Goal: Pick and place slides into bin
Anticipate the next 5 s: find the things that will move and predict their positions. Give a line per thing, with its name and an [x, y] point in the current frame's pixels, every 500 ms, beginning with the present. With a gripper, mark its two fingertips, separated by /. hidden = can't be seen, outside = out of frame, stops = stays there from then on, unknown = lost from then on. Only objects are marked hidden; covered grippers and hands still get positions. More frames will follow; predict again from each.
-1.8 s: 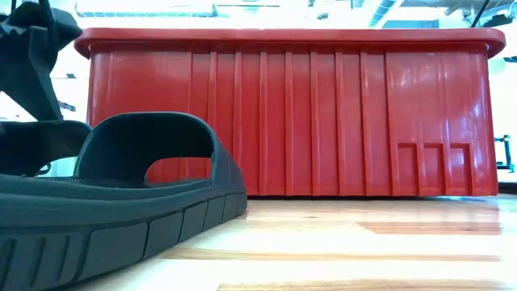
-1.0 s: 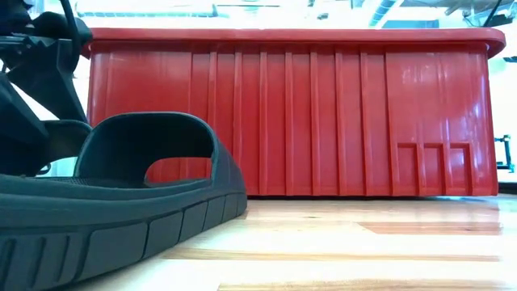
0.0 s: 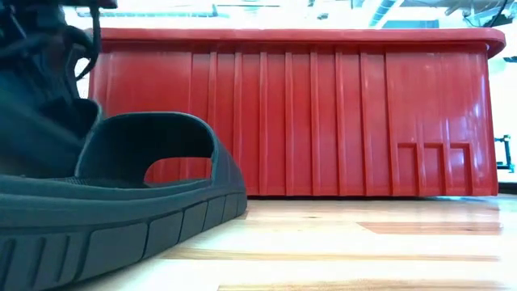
black slide sandal: [45, 147] [55, 53] hidden [205, 10] [205, 30] hidden hidden hidden hidden hidden hidden
black robot gripper: [65, 126]/[81, 121] outside outside [199, 10]/[212, 10] [201, 35]/[214, 35] [201, 81]/[214, 81] [194, 105]/[206, 105] [181, 120]/[193, 120] [172, 135]/[184, 135] [168, 143]/[180, 143] [166, 145]/[178, 145]

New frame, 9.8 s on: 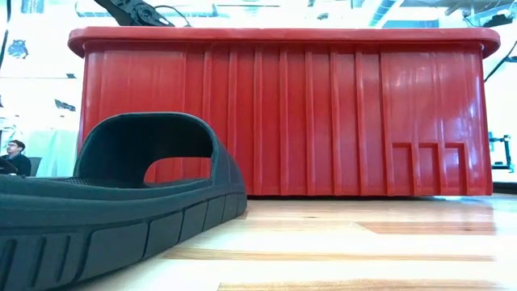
black robot gripper: [166, 141]/[178, 141] [165, 143]/[177, 143] [164, 144]/[177, 144] [164, 143]/[179, 143] [165, 141]/[182, 141] [164, 136]/[184, 136] [165, 131]/[187, 131] [165, 130]/[187, 130] [165, 131]/[187, 131] [165, 130]/[188, 130] [167, 124]/[190, 124]

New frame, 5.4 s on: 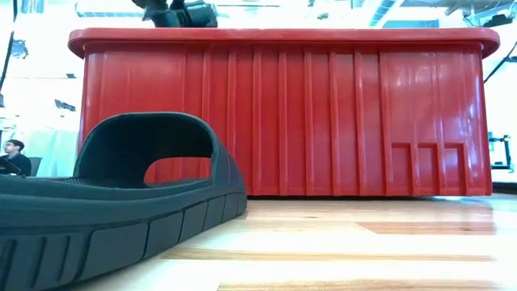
black slide sandal: [117, 200] [117, 200] [117, 200] [117, 200] [117, 200] [117, 200] [117, 200] [117, 200] [117, 200] [117, 200] [122, 170]
black robot gripper: [170, 109]/[194, 109] [178, 81]/[202, 81] outside outside outside outside outside [121, 0]/[148, 6] [121, 42]/[147, 44] [120, 94]/[146, 90] [128, 111]/[150, 106]

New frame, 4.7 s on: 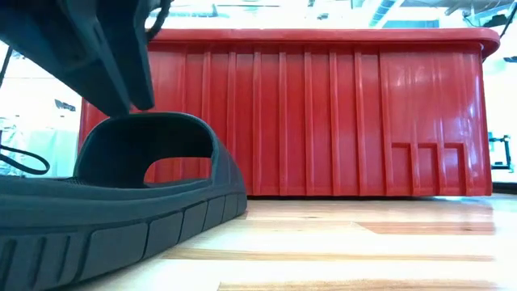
black slide sandal: [117, 200] [126, 149] [134, 98] [204, 41] [257, 14] [261, 13] [252, 30] hidden hidden hidden hidden
black robot gripper: [120, 115]/[145, 109] [133, 109]/[153, 104] [147, 102]/[160, 100] outside outside [250, 10]/[263, 10] [246, 38]/[259, 38] [241, 81]/[254, 81] [240, 107]/[253, 107] [238, 125]/[251, 125] [236, 142]/[248, 142]

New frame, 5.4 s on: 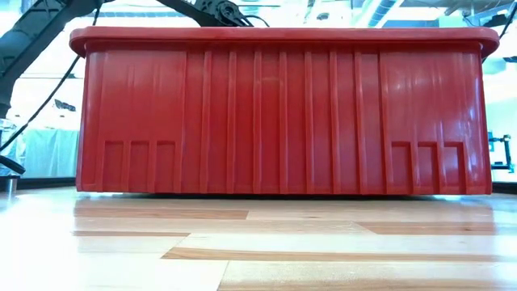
black robot gripper: [234, 145]/[246, 145] [234, 142]/[247, 142] [234, 139]/[247, 139] [234, 136]/[247, 136] [230, 141]/[243, 141] [228, 144]/[241, 144] [228, 142]/[243, 142] [228, 140]/[245, 140] [227, 136]/[246, 136] [225, 127]/[246, 127] [223, 118]/[246, 118]

